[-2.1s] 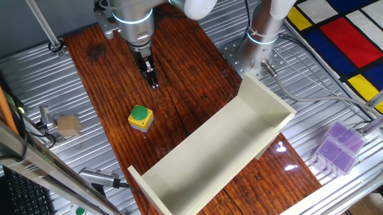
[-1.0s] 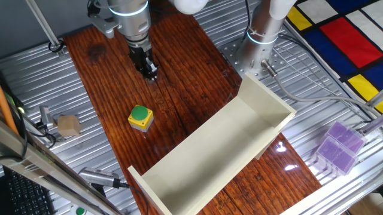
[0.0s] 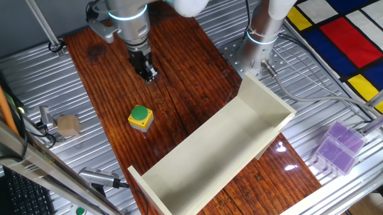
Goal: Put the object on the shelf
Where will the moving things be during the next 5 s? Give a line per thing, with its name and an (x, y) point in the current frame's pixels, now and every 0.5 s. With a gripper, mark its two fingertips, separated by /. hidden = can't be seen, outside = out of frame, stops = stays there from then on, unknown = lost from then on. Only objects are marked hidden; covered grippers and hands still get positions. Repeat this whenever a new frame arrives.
yellow box with green push button: (141, 118) (141, 118) (141, 118) (141, 118) (141, 118) (141, 118) (140, 118) (140, 115) (141, 106) (145, 97) (151, 92)
gripper: (148, 83)/(148, 83) (138, 93)/(137, 92) (141, 106)/(133, 101) (146, 112)/(129, 101) (149, 115)/(130, 103) (150, 117)/(131, 105) (150, 118)/(134, 107) (148, 116)/(134, 108) (145, 107)/(132, 98) (155, 93)/(141, 82) (159, 90)/(146, 78)

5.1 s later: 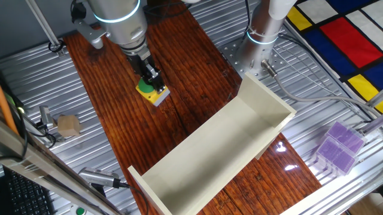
yellow box with green push button: (153, 91) (153, 91) (153, 91) (165, 94) (182, 98) (188, 99) (194, 101) (195, 103) (199, 106) (206, 115) (209, 130)
gripper: (159, 90)/(146, 78) (160, 89)/(145, 79) (160, 89)/(145, 79) (172, 90)/(156, 79) (196, 99)/(181, 84) (203, 100)/(188, 85) (204, 101)/(188, 86) (205, 101)/(186, 88) (207, 100)/(188, 89) (217, 117)/(199, 103) (222, 135)/(206, 118)

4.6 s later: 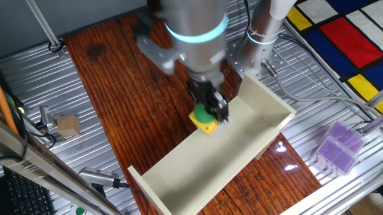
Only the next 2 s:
yellow box with green push button: (207, 118) (210, 133) stops
gripper: (218, 119)/(200, 104) (222, 135)/(206, 118) (223, 134)/(205, 118) (225, 128)/(204, 112) (214, 97)/(192, 83)

